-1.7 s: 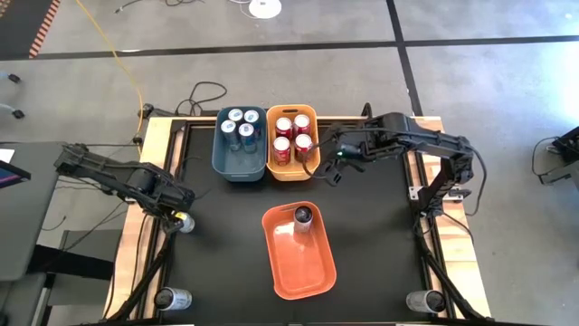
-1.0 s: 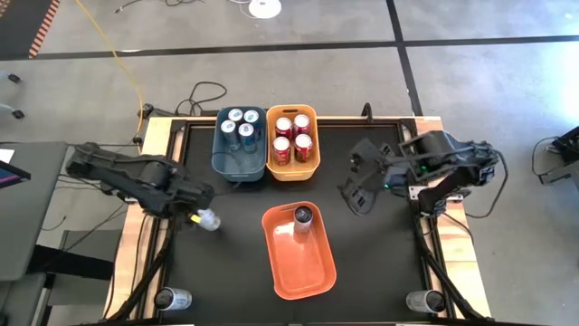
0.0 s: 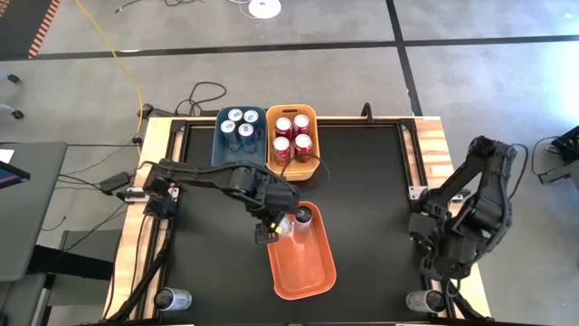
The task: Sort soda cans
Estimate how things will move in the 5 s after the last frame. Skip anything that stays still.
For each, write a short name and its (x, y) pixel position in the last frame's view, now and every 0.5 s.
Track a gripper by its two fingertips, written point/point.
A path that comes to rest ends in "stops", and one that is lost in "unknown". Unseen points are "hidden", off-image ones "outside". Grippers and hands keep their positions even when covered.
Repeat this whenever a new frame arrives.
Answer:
robot's left gripper: (270, 209)/(271, 226) (276, 207)/(277, 224) (279, 211)/(279, 228) (281, 218)/(281, 238) (282, 215)/(282, 236) (280, 220)/(281, 241) (280, 224)/(281, 244) (283, 223)/(283, 241) (283, 213)/(284, 230) (282, 213)/(284, 234) (283, 208)/(286, 230)
robot's right gripper: (412, 260)/(417, 237) (414, 268)/(421, 246) (415, 270)/(422, 248) (415, 268)/(421, 246) (413, 266)/(420, 244) (413, 263)/(420, 241) (413, 263)/(420, 241) (413, 263)/(420, 241) (413, 263)/(420, 241) (410, 262)/(419, 239) (437, 290)/(444, 265)

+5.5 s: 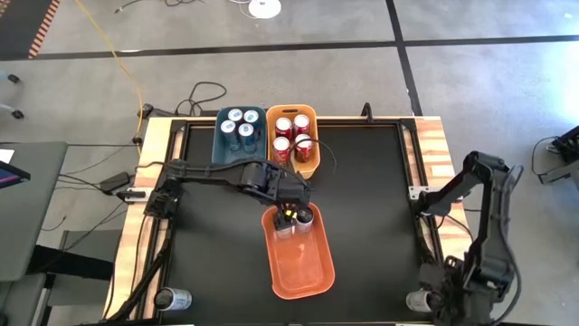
silver can with black top: (425, 302) (425, 302) (425, 300) (417, 285) (361, 258) (332, 231) (318, 234) (309, 237) hidden hidden hidden
robot's left gripper: (281, 187)/(288, 210) (281, 185)/(288, 207) (279, 185)/(287, 207) (278, 179)/(285, 201) (269, 162)/(277, 184) (266, 160)/(273, 183) (264, 168)/(272, 189) (261, 183)/(271, 205) (260, 189)/(271, 210) (260, 189)/(271, 211) (259, 195)/(269, 217)
robot's right gripper: (438, 317)/(444, 291) (436, 316)/(443, 289) (432, 309)/(437, 290) (426, 289)/(430, 272) (377, 263)/(380, 245) (349, 229)/(353, 213) (332, 238)/(334, 222) (324, 246)/(324, 230) (315, 244)/(316, 227) (317, 240)/(323, 224) (317, 246)/(323, 229)

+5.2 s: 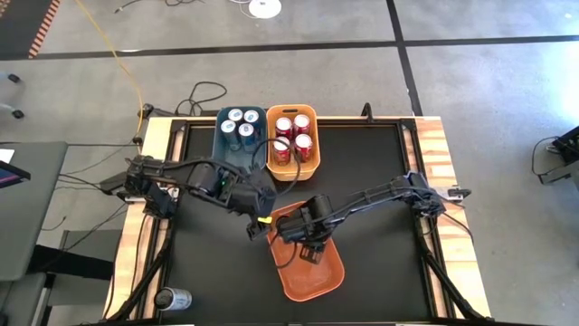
robot's left gripper: (258, 197)/(268, 220) (257, 203)/(266, 226) (257, 204)/(266, 228) (257, 205)/(265, 229) (255, 214)/(261, 238) (229, 261)/(229, 289) (208, 282)/(208, 312) (229, 246)/(230, 273) (184, 215)/(182, 238) (160, 261)/(159, 282) (153, 284)/(153, 305)
robot's right gripper: (316, 245)/(322, 228) (313, 241)/(319, 225) (313, 243)/(319, 224) (315, 245)/(319, 225) (311, 246)/(314, 225) (312, 230)/(317, 207) (335, 211)/(345, 188) (333, 223)/(344, 202) (324, 237)/(337, 218) (314, 240)/(328, 222) (310, 233)/(324, 215)

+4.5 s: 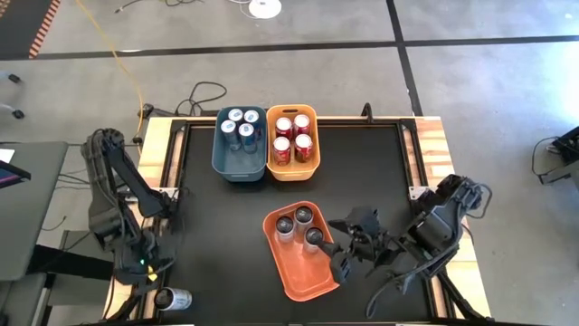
silver can with black top: (173, 299) (173, 299) (173, 299) (173, 299) (173, 300) (171, 299) (193, 286) (230, 267) (268, 258) (287, 252) (292, 248)
robot's left gripper: (160, 261)/(159, 282) (153, 284)/(153, 305) (161, 289)/(161, 311) (164, 287)/(165, 309) (168, 291)/(169, 313) (163, 292)/(166, 311) (168, 281)/(174, 298) (211, 255)/(216, 272) (261, 243)/(267, 261) (277, 240)/(284, 256) (283, 241)/(291, 257)
robot's right gripper: (314, 240)/(328, 222) (310, 233)/(324, 215) (313, 231)/(327, 212) (312, 229)/(327, 210) (312, 229)/(326, 210) (312, 227)/(327, 209) (333, 238)/(344, 218) (346, 260)/(352, 236) (362, 283)/(365, 258) (366, 291)/(371, 266) (365, 289)/(372, 266)

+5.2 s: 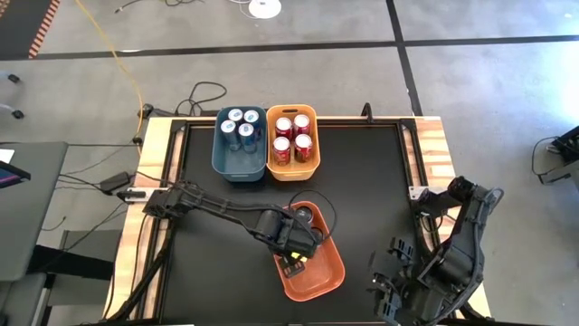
robot's left gripper: (282, 242)/(289, 258) (282, 241)/(291, 259) (288, 243)/(296, 261) (291, 237)/(299, 256) (289, 231)/(297, 250) (266, 215)/(276, 235) (253, 236)/(263, 254) (248, 248)/(256, 261) (258, 241)/(265, 252) (259, 232)/(266, 243) (261, 226)/(268, 237)
robot's right gripper: (366, 290)/(373, 267) (364, 289)/(371, 267) (363, 289)/(371, 267) (363, 289)/(371, 267) (353, 277)/(363, 256) (348, 261)/(357, 246) (335, 251)/(341, 244) (341, 248)/(346, 243) (329, 234)/(333, 232) (322, 228)/(326, 226) (323, 226)/(323, 225)

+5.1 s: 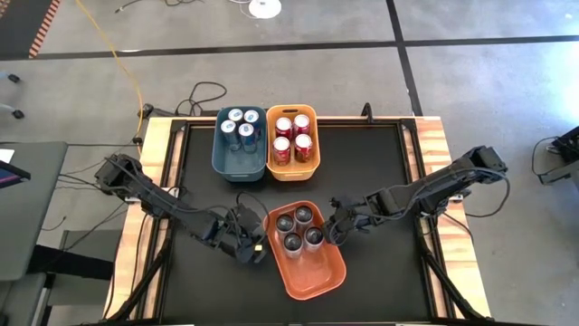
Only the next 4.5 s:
orange plastic tray: (305, 250) (311, 249) (318, 249) (327, 250) (337, 251) (347, 253) (358, 254) stops
silver can with black top: (303, 219) (309, 219) (315, 218) (327, 219) (341, 220) (349, 223) (362, 222) stops
silver can with black top: (285, 227) (292, 227) (299, 226) (310, 225) (322, 225) (330, 226) (338, 225) stops
silver can with black top: (313, 239) (319, 239) (326, 238) (335, 240) (346, 242) (353, 244) (365, 244) stops
silver can with black top: (293, 245) (300, 245) (307, 244) (316, 244) (326, 244) (333, 246) (335, 247) (342, 247) stops
robot's left gripper: (261, 225)/(269, 236) (264, 222)/(272, 232) (277, 211)/(285, 220) (280, 212)/(287, 221) (280, 214)/(287, 224) (281, 215)/(287, 226) (280, 220)/(287, 230) (278, 227)/(285, 237) (274, 230)/(280, 240) (267, 234)/(273, 245)
robot's right gripper: (323, 226)/(323, 226) (325, 227)/(325, 227) (338, 225)/(338, 225) (349, 226)/(349, 226) (363, 232)/(363, 232) (373, 237)/(373, 237) (377, 228)/(381, 228) (378, 234)/(381, 233) (377, 253)/(380, 251) outside

